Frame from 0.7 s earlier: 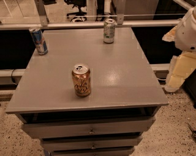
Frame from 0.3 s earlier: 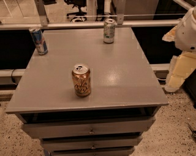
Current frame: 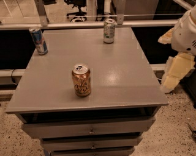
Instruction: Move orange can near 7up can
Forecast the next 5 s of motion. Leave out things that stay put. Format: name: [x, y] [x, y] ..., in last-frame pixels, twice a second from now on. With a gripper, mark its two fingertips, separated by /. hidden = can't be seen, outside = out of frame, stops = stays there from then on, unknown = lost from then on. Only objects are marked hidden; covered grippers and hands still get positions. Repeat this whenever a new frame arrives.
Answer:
orange soda can: [82, 80] [82, 80] [82, 80] [82, 80] [82, 80] [81, 80] [86, 73] [91, 67] [92, 65] [105, 54] [122, 39]
robot gripper: [159, 41]/[164, 90] [134, 52]/[139, 96] [112, 60]/[118, 102] [94, 63]/[101, 106] [84, 63]/[89, 105] [78, 66]/[76, 95] [82, 62]/[77, 84] [87, 57]/[83, 76] [88, 55]/[83, 74] [102, 43]/[96, 61] [119, 30]/[113, 46]

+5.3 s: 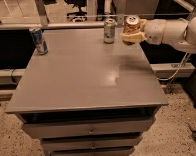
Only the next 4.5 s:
orange soda can: [131, 30] [127, 30] [126, 29] [125, 29] [123, 32] [119, 33] [119, 34] stops
robot gripper: [129, 22]/[123, 37] [126, 23]/[119, 33] [125, 23]/[118, 32] [124, 24]/[117, 32] [122, 26]/[115, 34] [118, 27]/[111, 35] [119, 26]/[111, 37] [123, 24]/[114, 39] [132, 22]/[121, 41] [142, 17]/[130, 38]

